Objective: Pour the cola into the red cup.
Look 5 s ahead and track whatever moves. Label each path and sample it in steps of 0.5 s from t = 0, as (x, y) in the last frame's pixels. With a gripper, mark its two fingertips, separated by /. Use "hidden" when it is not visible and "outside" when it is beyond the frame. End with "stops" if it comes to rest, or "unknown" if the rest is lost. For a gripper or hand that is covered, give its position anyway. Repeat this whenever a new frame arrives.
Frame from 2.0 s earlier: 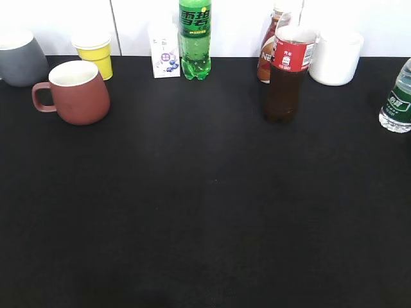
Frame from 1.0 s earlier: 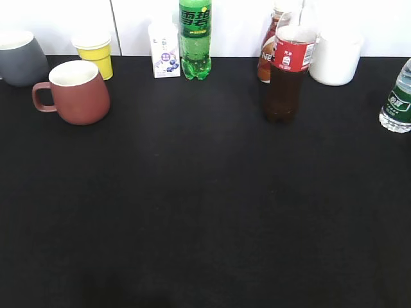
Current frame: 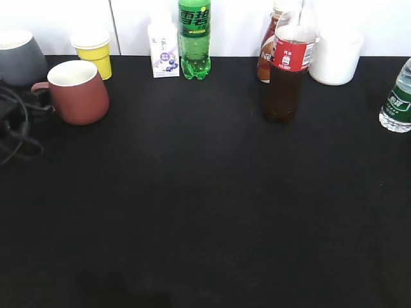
red ceramic mug: (77, 92) (81, 85) (112, 80) (131, 90) (131, 90) (131, 90) (131, 91) (200, 89) (216, 60) (226, 66) (226, 67)
cola bottle with red label: (289, 63) (289, 63) (289, 63) (289, 63) (289, 63) (289, 63) (289, 63) (305, 12) hidden hidden (302, 0)
robot's left gripper: (17, 98)/(44, 96) (52, 72)/(56, 73) (111, 65)/(115, 67) (111, 66)/(115, 68) (111, 67)/(114, 69) (111, 67)/(114, 69) (111, 67)/(115, 69) (179, 59)/(182, 62) (189, 37)/(193, 39) (199, 41)/(203, 43) (199, 41)/(203, 43)
robot's right gripper: outside outside outside outside (284, 74)/(324, 66) (271, 53)/(307, 49) (273, 50)/(299, 47) outside outside outside outside

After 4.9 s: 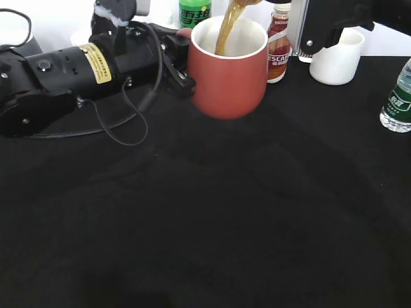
red ceramic mug: (226, 67) (225, 65) (224, 63) (155, 64) (84, 78) (92, 93) stops
cola bottle with red label: (302, 0) (302, 0) hidden hidden (299, 3) (296, 12) (283, 50) (281, 64) stops
robot's left gripper: (199, 42)/(203, 44) (199, 39)/(202, 42) (199, 40)/(202, 42) (133, 35)/(136, 37) (57, 86)/(61, 86) (48, 88)/(66, 90) (1, 61)/(23, 66) (4, 66)/(25, 71) (2, 137)/(26, 135) outside outside
robot's right gripper: outside outside outside outside outside outside (264, 49)/(290, 45) (268, 74)/(303, 68) (311, 86)/(346, 80) (334, 69)/outside outside

